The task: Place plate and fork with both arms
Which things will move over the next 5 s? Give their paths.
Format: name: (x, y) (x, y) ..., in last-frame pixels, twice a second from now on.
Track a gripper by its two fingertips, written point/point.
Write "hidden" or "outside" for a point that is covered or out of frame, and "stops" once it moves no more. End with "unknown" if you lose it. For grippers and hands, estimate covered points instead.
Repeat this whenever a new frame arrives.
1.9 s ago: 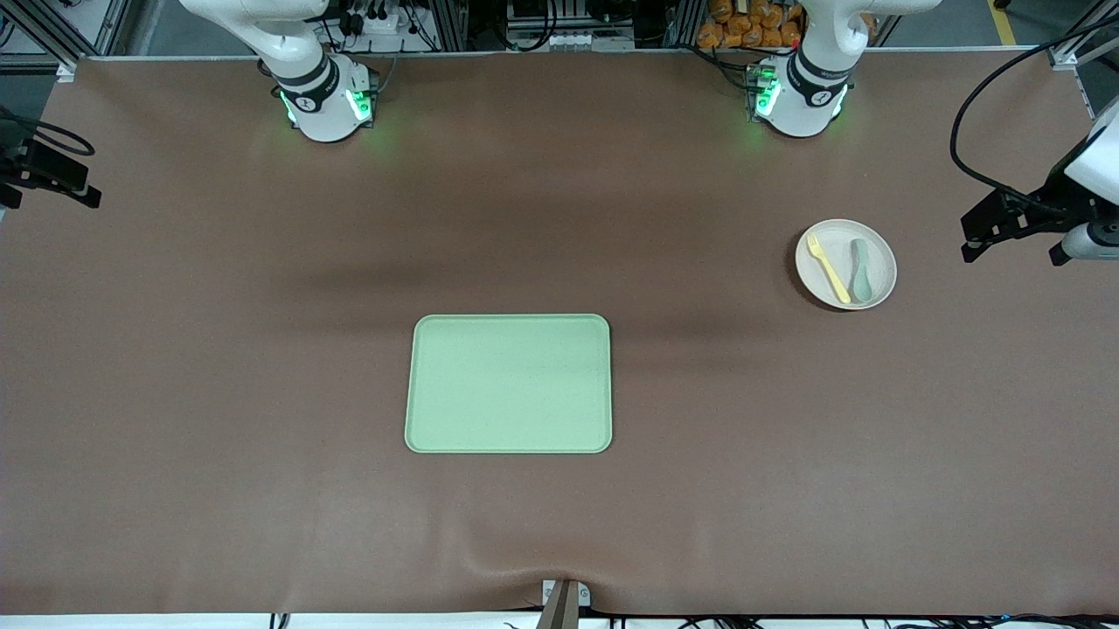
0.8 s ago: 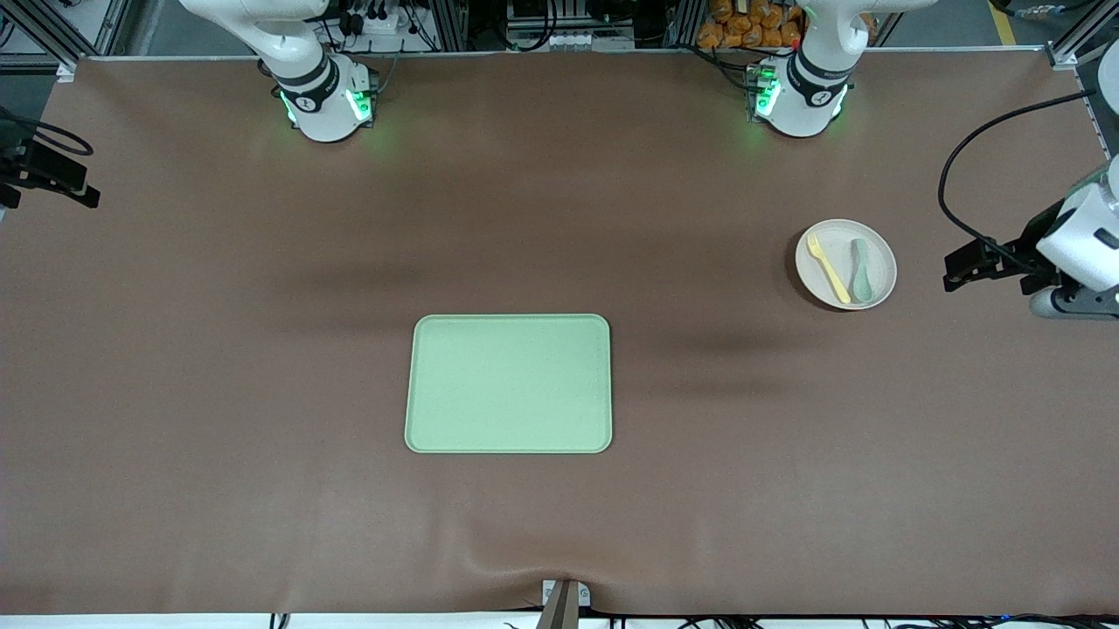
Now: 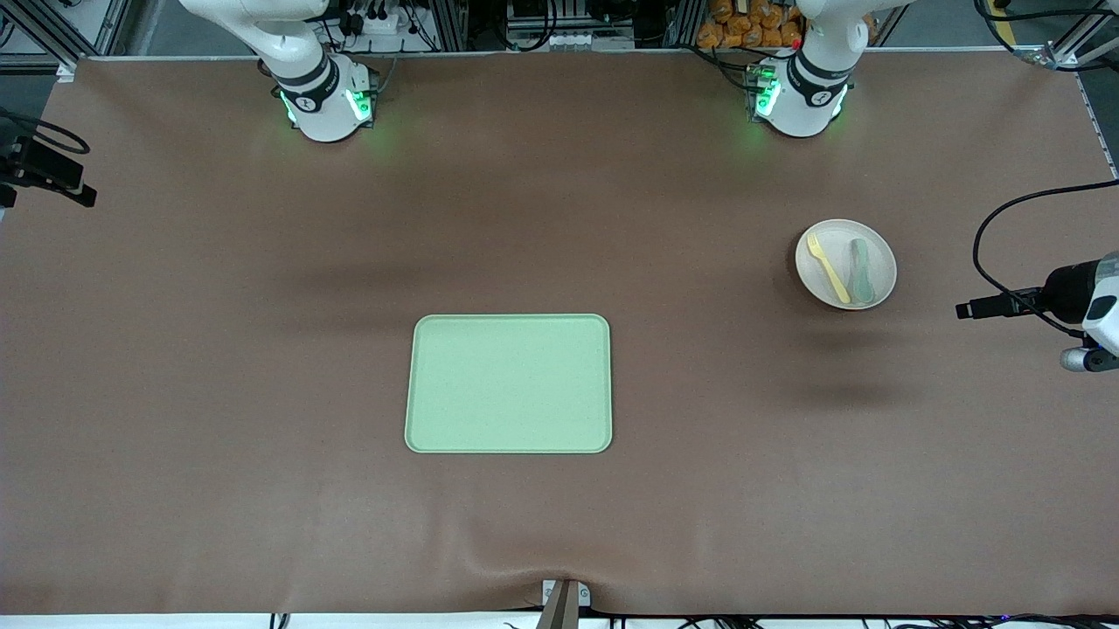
round beige plate: (846, 264) (846, 264) (846, 264) (846, 264) (846, 265) (847, 271) (846, 280) (834, 287) (821, 295) (788, 315) (717, 345)
yellow fork: (829, 269) (829, 269) (829, 269) (829, 269) (829, 270) (832, 277) (834, 286) (821, 291) (807, 298) (774, 317) (703, 347)
pale green spoon: (860, 269) (860, 269) (860, 269) (860, 269) (861, 270) (862, 274) (864, 280) (853, 287) (841, 296) (810, 319) (739, 349)
robot's left gripper: (960, 312)/(1006, 304) (923, 304)/(964, 296) (902, 282)/(941, 277) (888, 278)/(916, 275) (884, 275)/(904, 274) (888, 274)/(897, 274) (888, 274)/(892, 274) (880, 280)/(882, 280) (871, 297)/(873, 297) (845, 319)/(847, 319) (771, 356)/(773, 357)

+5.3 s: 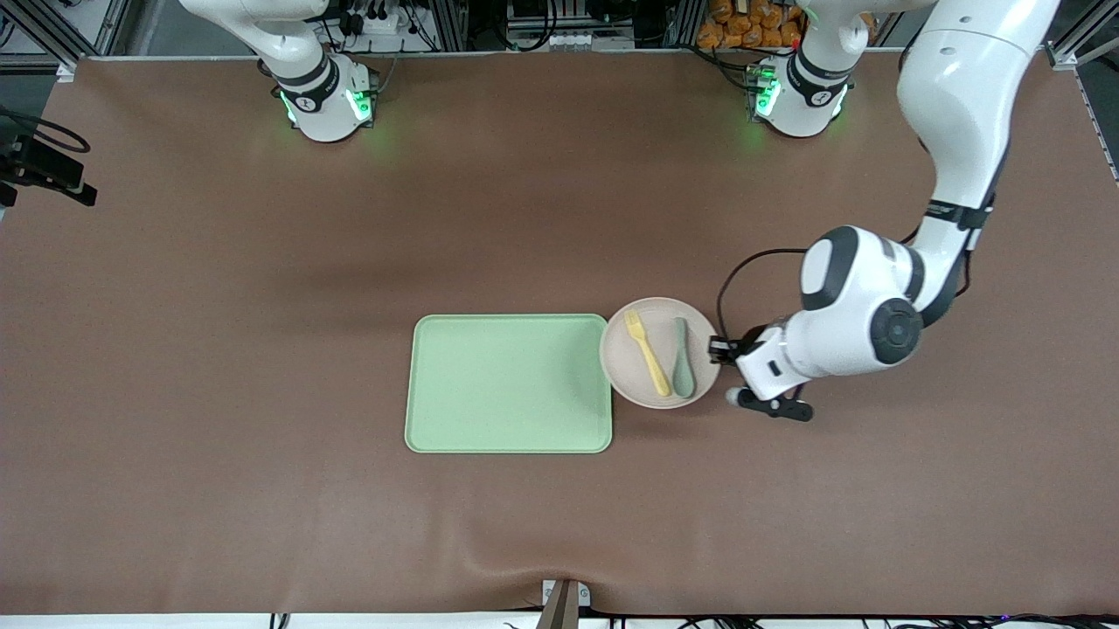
round beige plate: (661, 353) (601, 366) (551, 377) (522, 381) stops
yellow fork: (647, 353) (589, 369) (541, 380) (513, 384) stops
pale green spoon: (682, 356) (623, 369) (573, 379) (543, 382) stops
robot's left gripper: (715, 358)/(717, 359) (642, 361)/(644, 361) (597, 374)/(599, 374) (569, 380)/(571, 380) (561, 376)/(563, 376) (549, 382)/(574, 382) (580, 397)/(632, 397) (677, 417)/(733, 419) (780, 427)/(837, 433) (837, 363)/(900, 370) (841, 277)/(914, 276)
robot's right gripper: (18, 200)/(92, 199) (13, 199)/(88, 199) (17, 202)/(91, 202) (37, 211)/(108, 210) (103, 242)/(172, 235) (153, 268)/(218, 257) (190, 293)/(254, 279) (267, 339)/(324, 322) (373, 382)/(423, 360) (440, 390)/(485, 370) (464, 385)/(507, 365)

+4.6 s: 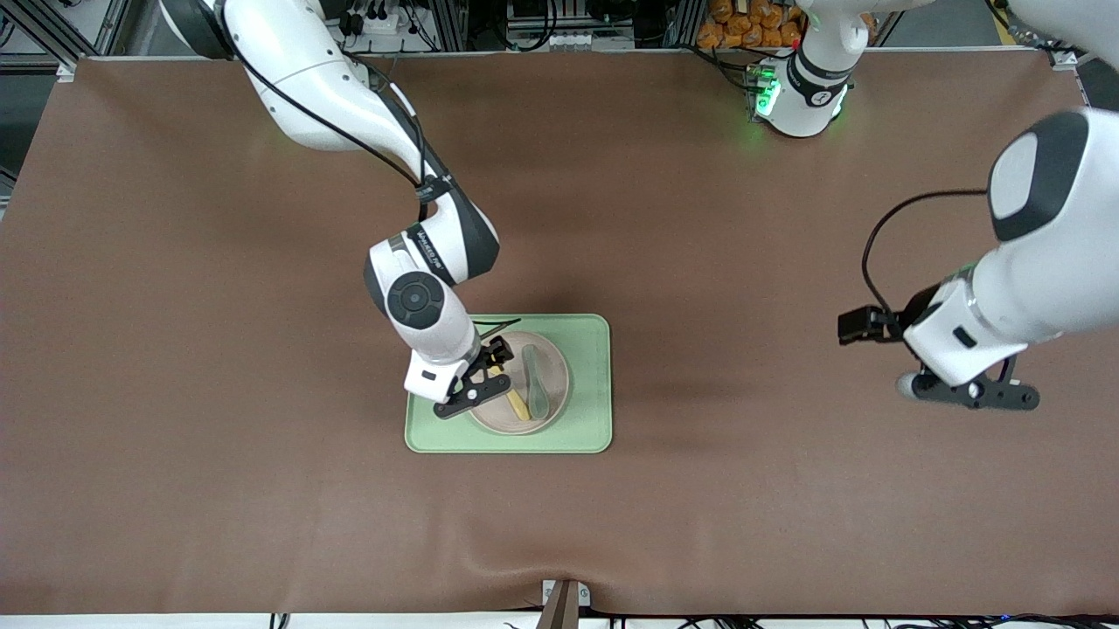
yellow fork: (505, 384) (505, 384) (505, 384) (505, 384) (505, 385) (505, 389) (505, 390) (510, 391) (504, 390) (459, 391) (436, 389)
robot's left gripper: (844, 339)/(910, 346) (849, 250)/(922, 247) (896, 245)/(968, 239) (907, 258)/(980, 253) (934, 260)/(1007, 256) (936, 259)/(1011, 255) (951, 258)/(1028, 255) (971, 257)/(1048, 253) (969, 256)/(1047, 252) stops
robot's right gripper: (452, 387)/(497, 367) (465, 384)/(508, 365) (472, 379)/(509, 365) (473, 378)/(509, 363) (473, 377)/(508, 363) (486, 374)/(503, 367) (488, 373)/(501, 368) (492, 374)/(505, 369) (491, 368)/(505, 363) (438, 375)/(452, 373) (417, 372)/(431, 372)

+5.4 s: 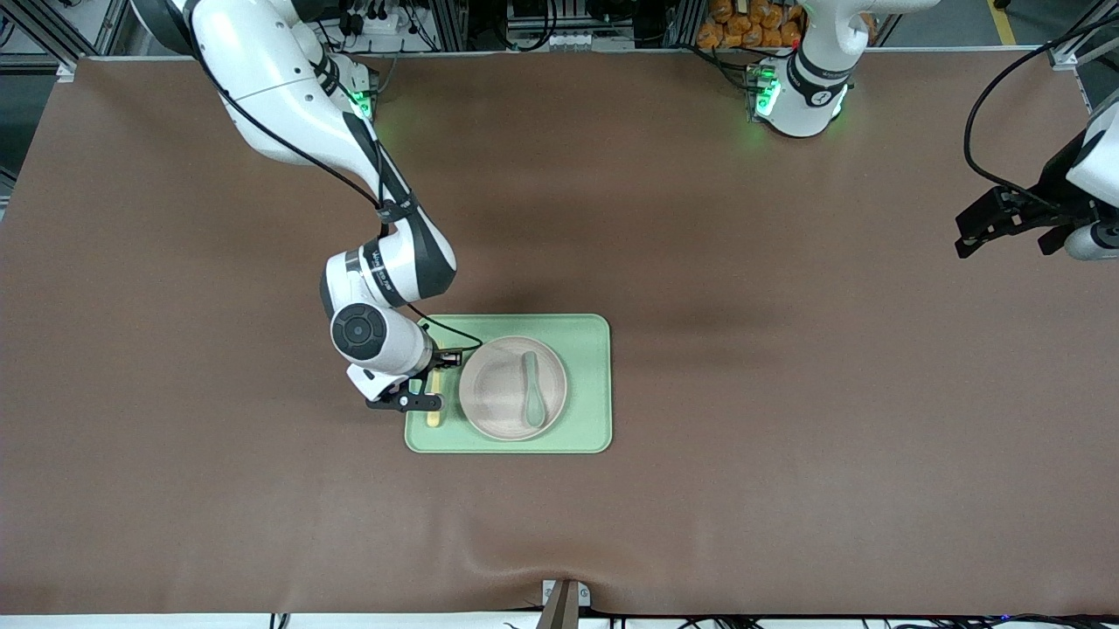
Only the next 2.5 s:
robot's right gripper: (429, 363)/(443, 364) (431, 363)/(444, 363) (427, 363)/(455, 364) (359, 364)/(409, 368) (175, 335)/(229, 337) (13, 227)/(82, 227)

